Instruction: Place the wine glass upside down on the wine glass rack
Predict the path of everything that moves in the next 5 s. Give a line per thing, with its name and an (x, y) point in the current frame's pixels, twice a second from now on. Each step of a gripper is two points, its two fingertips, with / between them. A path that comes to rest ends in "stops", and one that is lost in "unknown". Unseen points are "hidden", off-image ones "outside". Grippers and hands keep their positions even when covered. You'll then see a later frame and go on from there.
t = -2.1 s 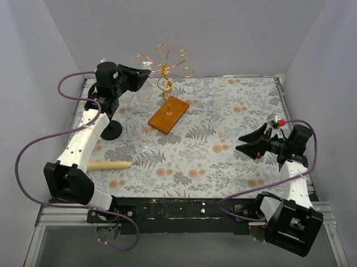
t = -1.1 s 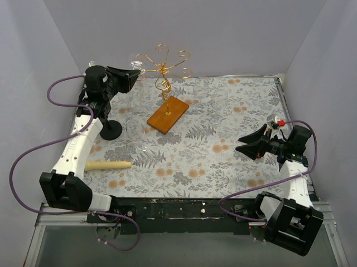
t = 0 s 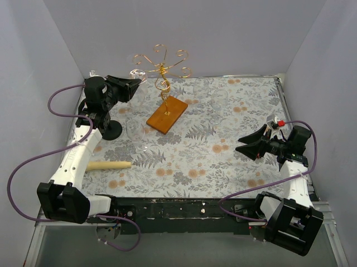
robot's left gripper: (139, 82)/(139, 80) (139, 82)/(139, 80) (139, 86)/(139, 80) (138, 92)/(138, 82) (131, 92)/(135, 79) (108, 82)/(125, 75) (106, 72)/(126, 64) (96, 77)/(112, 66) (99, 80)/(116, 71) (102, 81)/(119, 73) (109, 86)/(122, 82)

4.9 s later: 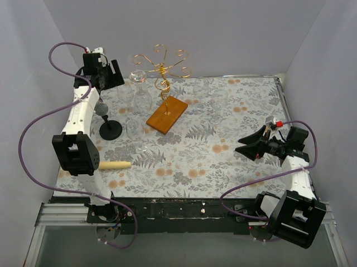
clear wine glass: (127, 96) (127, 96) (127, 96) (127, 96) (127, 96) (127, 96) (127, 96) (127, 96) (125, 95) (120, 88) (115, 79)
robot's left gripper: (109, 85)/(122, 81) (114, 86)/(122, 84) (114, 89)/(122, 87) (115, 89)/(120, 88) (117, 90)/(119, 89) (117, 90)/(119, 90) (117, 90)/(120, 90) (117, 90)/(118, 90) (112, 87)/(113, 87) (104, 77)/(105, 77) (97, 69)/(98, 69)

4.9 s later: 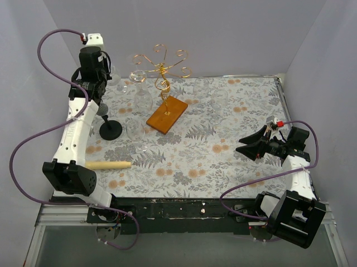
clear wine glass: (116, 80) (110, 72) (104, 68) (102, 68) (104, 74) (105, 82) (112, 92) (128, 105) (149, 118) (167, 124) (176, 126)
robot's left gripper: (98, 70)/(99, 70) (92, 65)/(93, 65) (85, 62)/(86, 62) (84, 64)/(85, 63) (85, 67)/(86, 66) (88, 77)/(89, 77) (88, 86)/(89, 86) (104, 98)/(105, 98) (129, 108)/(130, 108) (148, 112)/(148, 112) (157, 113)/(158, 113)
robot's right gripper: (236, 147)/(239, 140) (236, 147)/(240, 139) (236, 147)/(240, 140) (237, 147)/(240, 139) (237, 147)/(241, 139) (237, 147)/(241, 139) (238, 147)/(242, 139) (241, 142)/(245, 134) (242, 144)/(248, 135) stops

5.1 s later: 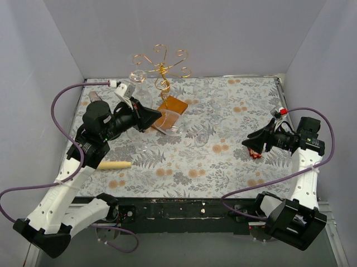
clear wine glass: (178, 127) (191, 129) (201, 131) (205, 132) (207, 132) (207, 135) (209, 141) (216, 141) (224, 136) (228, 135) (228, 134)
robot's left gripper: (161, 113)/(161, 113) (172, 115)/(173, 115) (185, 118)/(186, 118) (193, 120)/(194, 120) (193, 120)/(194, 120) (175, 115)/(193, 122) (156, 122)/(176, 128) (151, 127)/(170, 132) (154, 129)/(172, 133) (156, 132)/(174, 136) (158, 133)/(175, 136)
robot's right gripper: (242, 141)/(248, 135) (240, 137)/(243, 133) (226, 137)/(230, 136) (224, 141)/(226, 141) (223, 141)/(223, 141) (226, 140)/(226, 140) (231, 143)/(231, 143) (242, 129)/(242, 129) (250, 116)/(250, 116) (252, 113)/(252, 113) (249, 108)/(249, 108)

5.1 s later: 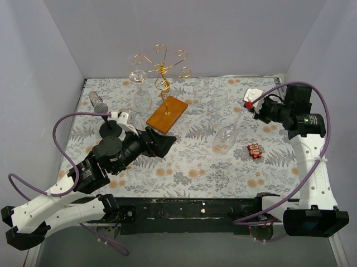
clear wine glass: (228, 134) (224, 136) (222, 141) (221, 143) (220, 144) (219, 144) (219, 144) (218, 145) (215, 145) (206, 149) (199, 151)
robot's left gripper: (158, 133)/(175, 136) (160, 133)/(177, 136) (162, 133)/(177, 136) (165, 136)/(179, 138) (164, 138)/(176, 138) (167, 139)/(177, 137) (167, 136)/(172, 129) (171, 137)/(173, 130) (175, 139)/(178, 129) (184, 141)/(188, 132) (181, 143)/(184, 134)
robot's right gripper: (248, 109)/(248, 109) (239, 109)/(239, 109) (232, 111)/(232, 111) (226, 115)/(226, 115) (224, 115)/(224, 115) (221, 118)/(221, 118) (222, 120)/(222, 120) (222, 120)/(222, 120) (219, 123)/(219, 123) (207, 131)/(207, 131) (202, 135)/(202, 135)

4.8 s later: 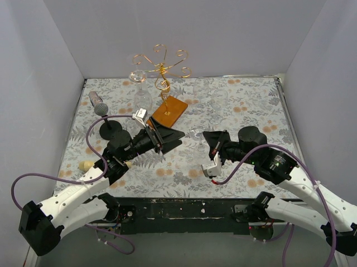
clear wine glass: (200, 151) (198, 153) (197, 153) (197, 154) (197, 154) (196, 154) (196, 155) (196, 155) (195, 155) (191, 156) (187, 157)
robot's left gripper: (181, 141)/(184, 133) (180, 143)/(183, 135) (180, 145)/(182, 137) (180, 146)/(182, 138) (180, 147)/(182, 140) (181, 147)/(183, 140) (183, 146)/(185, 139) (186, 142)/(189, 137) (189, 139)/(190, 138) (187, 139)/(187, 138) (179, 138)/(180, 137)
robot's right gripper: (202, 134)/(202, 134) (201, 136)/(201, 136) (201, 137)/(201, 137) (201, 137)/(201, 137) (201, 137)/(201, 137) (201, 137)/(201, 137) (200, 138)/(200, 138) (199, 138)/(199, 138) (197, 140)/(197, 140) (198, 143)/(196, 137) (203, 145)/(201, 134)

